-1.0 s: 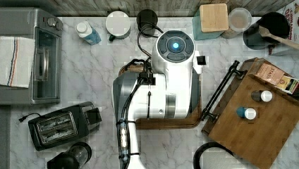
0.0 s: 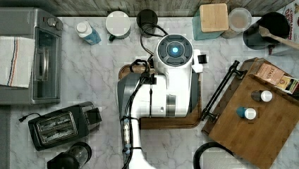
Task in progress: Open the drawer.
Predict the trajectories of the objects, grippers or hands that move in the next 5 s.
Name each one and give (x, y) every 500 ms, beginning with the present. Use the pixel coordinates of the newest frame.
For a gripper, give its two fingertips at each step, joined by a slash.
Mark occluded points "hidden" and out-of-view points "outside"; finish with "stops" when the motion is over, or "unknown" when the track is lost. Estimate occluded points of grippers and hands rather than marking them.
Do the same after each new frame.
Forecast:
wooden drawer with black handle: (247, 111) (247, 111) (247, 111) (247, 111) (247, 111) (247, 111) (247, 111) (247, 111) (247, 111) (245, 110) (235, 104)
gripper: (177, 81)/(159, 66) (196, 78)/(176, 66) (224, 80)/(205, 66) (241, 81)/(225, 66) (239, 86)/(221, 72) (230, 90)/(214, 79) (225, 94)/(209, 84) (225, 88)/(209, 78) (224, 88)/(208, 78) (220, 86)/(204, 75) (209, 79)/(194, 68)

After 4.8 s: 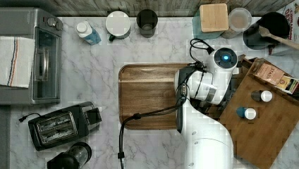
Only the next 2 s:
wooden drawer with black handle: (240, 107) (229, 99) (217, 92) (215, 91) (214, 90)
gripper: (214, 82)/(198, 71) (200, 74)/(186, 63) (189, 67)/(175, 56) (186, 65)/(172, 53) (186, 65)/(174, 52)

